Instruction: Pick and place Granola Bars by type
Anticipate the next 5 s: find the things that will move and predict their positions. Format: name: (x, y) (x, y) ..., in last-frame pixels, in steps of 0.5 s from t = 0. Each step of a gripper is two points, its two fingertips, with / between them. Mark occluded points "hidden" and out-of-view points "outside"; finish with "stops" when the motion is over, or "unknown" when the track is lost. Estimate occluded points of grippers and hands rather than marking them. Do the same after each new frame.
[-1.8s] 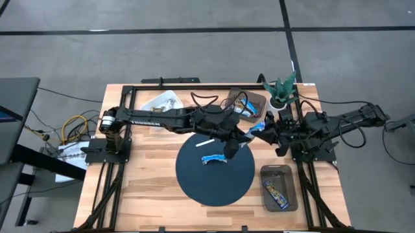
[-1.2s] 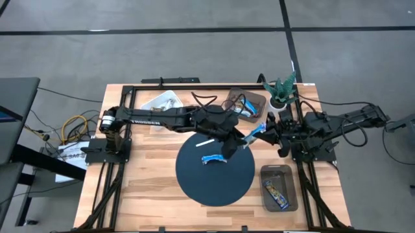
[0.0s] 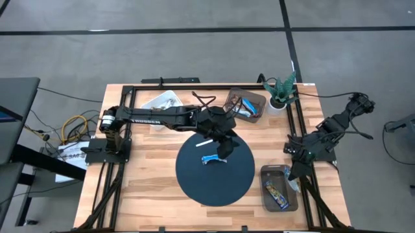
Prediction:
blue granola bar: (291, 179) (281, 180) (278, 184) stops
blue granola bar: (214, 159) (214, 159) (214, 159) (214, 159) (214, 159) (214, 159) (216, 159) (220, 151) (226, 125) (232, 111) (233, 111)
robot's left gripper: (237, 137)/(240, 145) (234, 135)/(237, 144) (226, 136)/(229, 145) (214, 143)/(216, 151) (210, 150)/(212, 157) (213, 155)/(214, 162) (213, 155)/(214, 162) (215, 155)/(215, 157) (224, 125)/(225, 127) (233, 115)/(234, 116) (236, 118)/(237, 119)
robot's right gripper: (289, 180)/(289, 179) (289, 182)/(289, 177) (276, 172)/(273, 165) (262, 142)/(262, 132) (259, 143)/(259, 133) (255, 146)/(256, 136) (255, 145)/(256, 136) (255, 145)/(256, 136) (252, 125)/(254, 121) (242, 114)/(243, 110) (237, 113)/(236, 109)

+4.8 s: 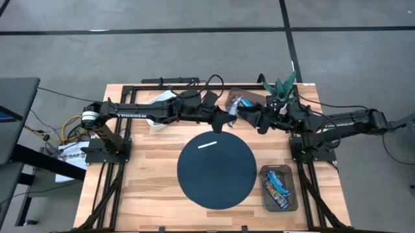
blue granola bar: (233, 111) (232, 111) (235, 113) (237, 114) (237, 115) (239, 124) (259, 146) (284, 171) (289, 181) (269, 190) (267, 191)
robot's left gripper: (236, 117)/(237, 118) (235, 117)/(235, 118) (237, 117)/(238, 118) (238, 121)/(238, 122) (238, 120)/(239, 121) (236, 122)/(237, 125) (231, 125)/(232, 131) (228, 128)/(230, 134) stops
robot's right gripper: (238, 113)/(237, 108) (239, 113)/(239, 109) (240, 114)/(240, 109) (236, 114)/(234, 109) (230, 112)/(230, 110) (231, 119)/(230, 118) (259, 150)/(259, 150) (280, 175)/(280, 174) (283, 184)/(283, 182) (280, 184)/(278, 176) (273, 171)/(271, 162)

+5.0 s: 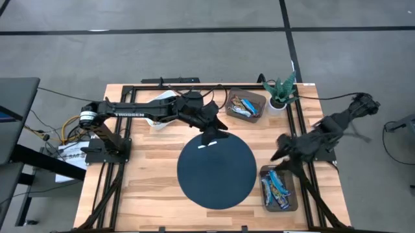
robot's left gripper: (228, 129)/(229, 136) (216, 120)/(216, 129) (212, 124)/(212, 133) (211, 125)/(212, 133) (211, 124)/(212, 131) (203, 131)/(206, 137) (204, 147)/(200, 156) (178, 147)/(175, 155) (167, 145)/(164, 154) stops
robot's right gripper: (273, 171)/(271, 162) (272, 156)/(270, 148) (264, 162)/(261, 155) (256, 150)/(254, 144) (257, 146)/(256, 141) stops

